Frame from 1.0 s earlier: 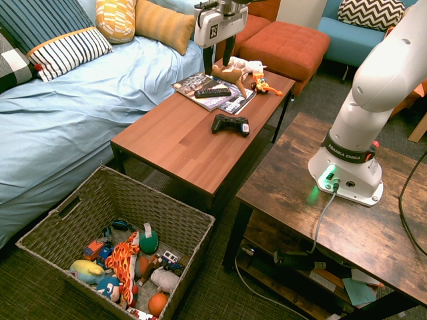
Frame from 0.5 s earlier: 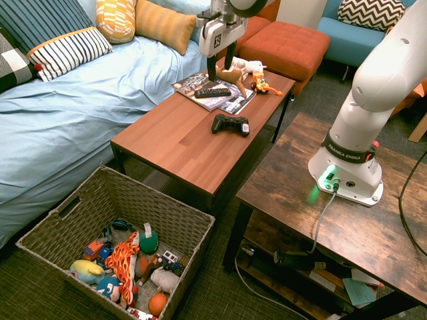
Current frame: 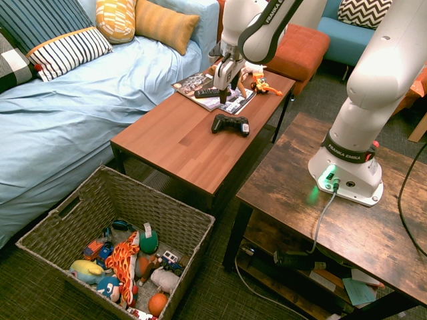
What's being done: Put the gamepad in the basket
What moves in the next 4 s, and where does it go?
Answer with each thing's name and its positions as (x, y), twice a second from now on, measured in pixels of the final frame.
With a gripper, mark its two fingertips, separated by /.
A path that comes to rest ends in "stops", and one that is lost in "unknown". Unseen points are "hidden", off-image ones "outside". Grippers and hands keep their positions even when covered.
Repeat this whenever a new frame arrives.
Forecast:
black gamepad: (231, 124) (231, 124) (231, 124) (230, 125) (228, 126) (217, 111) (174, 99) (128, 140) (109, 195)
robot gripper: (223, 103)/(234, 89) (221, 117)/(231, 103) (221, 130)/(230, 114) (220, 133)/(229, 119) (219, 131)/(226, 120) (208, 116)/(216, 105) (164, 106)/(175, 92) (115, 149)/(129, 132) (90, 207)/(106, 189)

